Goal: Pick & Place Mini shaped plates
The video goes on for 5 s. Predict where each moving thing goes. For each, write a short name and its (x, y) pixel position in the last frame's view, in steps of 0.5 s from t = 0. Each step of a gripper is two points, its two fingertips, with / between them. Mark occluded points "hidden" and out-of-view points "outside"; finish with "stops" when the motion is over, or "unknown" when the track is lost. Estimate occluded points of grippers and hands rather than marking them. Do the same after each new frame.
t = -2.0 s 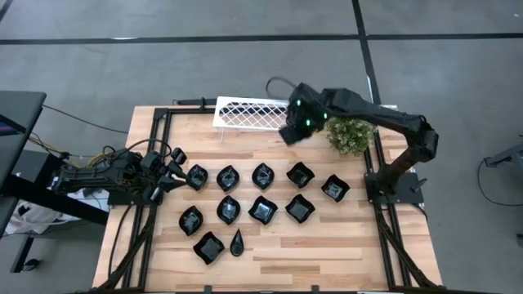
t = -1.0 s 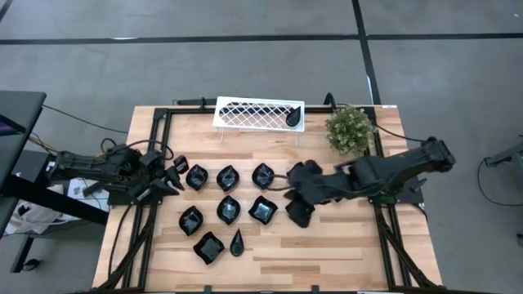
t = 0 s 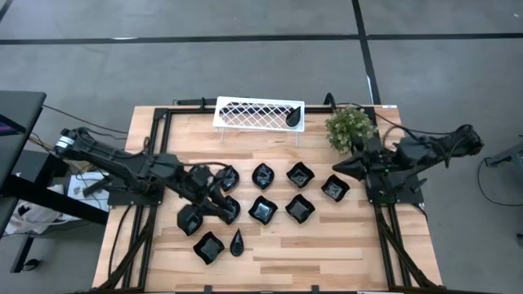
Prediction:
left gripper: (230, 217)/(235, 212) (243, 227)/(247, 222) (247, 223)/(250, 219) (243, 228)/(247, 223) (236, 240)/(241, 235) (233, 243)/(240, 240) stops
right gripper: (332, 169)/(332, 167) (337, 170)/(337, 167) (335, 175)/(335, 172) (338, 179)/(338, 176) (345, 181)/(345, 178) stops

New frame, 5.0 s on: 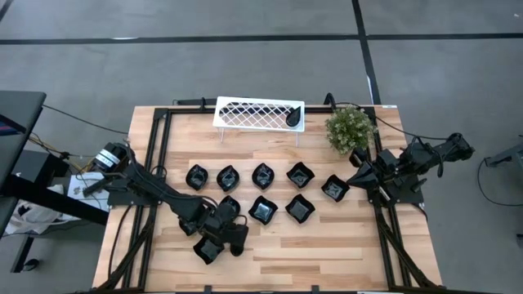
black teardrop dish: (237, 243) (237, 243) (237, 243) (237, 243) (240, 243) (241, 243) (248, 214) (255, 168) (256, 136) (253, 135) (252, 130)
left gripper: (230, 243)/(237, 241) (230, 243)/(238, 241) (230, 244)/(237, 242) (231, 244)/(236, 243) (234, 243)/(237, 243) (235, 243)/(238, 242) (241, 212)/(244, 211) (248, 164)/(251, 162) (248, 132)/(251, 130) (248, 131)/(250, 128) (246, 125)/(248, 123)
right gripper: (346, 183)/(346, 180) (346, 183)/(346, 180) (346, 183)/(346, 180) (346, 183)/(346, 180) (346, 183)/(346, 180) (346, 183)/(346, 180) (346, 183)/(346, 180) (332, 171)/(332, 168) (295, 158)/(295, 156) (266, 145)/(266, 141) (264, 148)/(261, 137)

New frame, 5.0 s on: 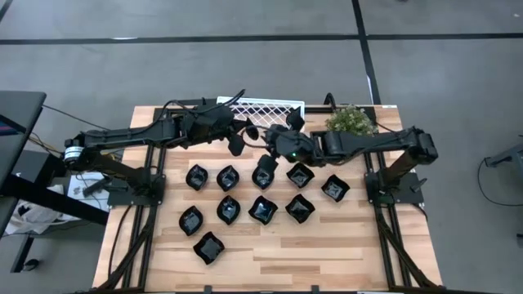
black teardrop dish: (252, 130) (251, 124) (251, 121) (252, 121) (253, 120) (253, 119) (253, 119) (253, 119) (255, 118) (266, 110) (283, 108)
left gripper: (246, 125)/(248, 123) (245, 120)/(247, 117) (245, 117)/(247, 115) (246, 116)/(248, 114) (247, 115)/(249, 113) (247, 115)/(249, 113) (247, 115)/(250, 112) (249, 116)/(249, 111) (250, 116)/(245, 107) (239, 109)/(232, 100) (222, 114)/(218, 102)
right gripper: (264, 148)/(261, 137) (262, 139)/(260, 131) (260, 133)/(258, 126) (258, 130)/(257, 123) (256, 127)/(255, 119) (255, 125)/(255, 119) (255, 123)/(255, 118) (256, 121)/(256, 118) (258, 120)/(258, 116) (269, 111)/(269, 108) (287, 109)/(287, 106)

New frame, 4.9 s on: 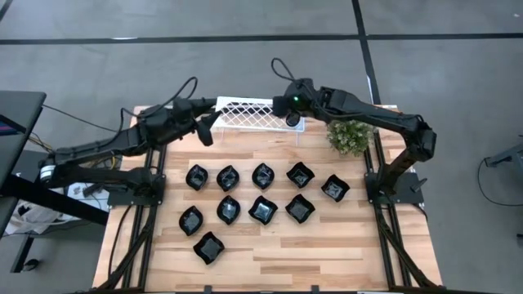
black teardrop dish: (282, 107) (289, 111) (292, 114) stops
left gripper: (222, 112)/(218, 100) (223, 122)/(219, 111) (218, 132)/(215, 122) (216, 143)/(215, 132) (217, 147)/(216, 136) (217, 147)/(216, 136) (217, 147)/(216, 136) (217, 149)/(216, 137) (218, 157)/(218, 145) stops
right gripper: (285, 109)/(285, 105) (292, 113)/(293, 109) (295, 116)/(297, 113) (295, 118)/(297, 115) (295, 118)/(298, 115) (295, 118)/(300, 114) (297, 119)/(301, 114) (299, 130)/(302, 124) (301, 180)/(302, 173) (301, 201)/(301, 194) (301, 204)/(300, 196)

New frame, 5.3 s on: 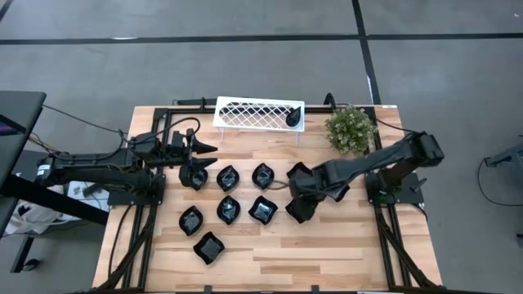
black square dish: (300, 209) (300, 209) (300, 209) (300, 211) (302, 209) (291, 191) (274, 152) (265, 120) (262, 114) stops
right gripper: (301, 205)/(300, 197) (302, 206)/(302, 199) (302, 206)/(303, 200) (305, 205)/(306, 202) (307, 204)/(309, 201) (299, 188)/(300, 184) (284, 149)/(285, 146) (275, 117)/(276, 114) (272, 110)/(274, 107) stops

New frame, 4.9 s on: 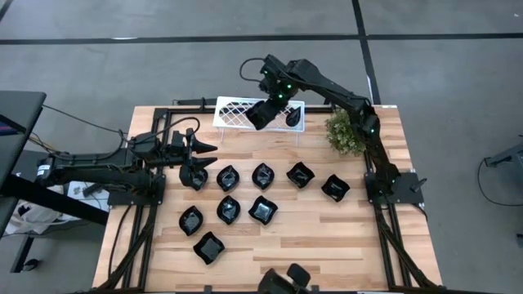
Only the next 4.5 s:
left gripper: (218, 159)/(218, 148) (218, 159)/(218, 148) (218, 159)/(218, 148) (218, 159)/(218, 148) (218, 159)/(218, 148) (218, 159)/(218, 148) (218, 158)/(218, 147) (219, 163)/(220, 155) (227, 192)/(229, 185) (230, 214)/(235, 207)
right gripper: (269, 111)/(270, 108) (268, 109)/(270, 106) (269, 109)/(271, 106) (267, 111)/(273, 106) (282, 111)/(290, 107) (308, 148)/(314, 143) (319, 182)/(321, 174) (322, 196)/(322, 188) (321, 196)/(321, 187) (318, 194)/(318, 185)

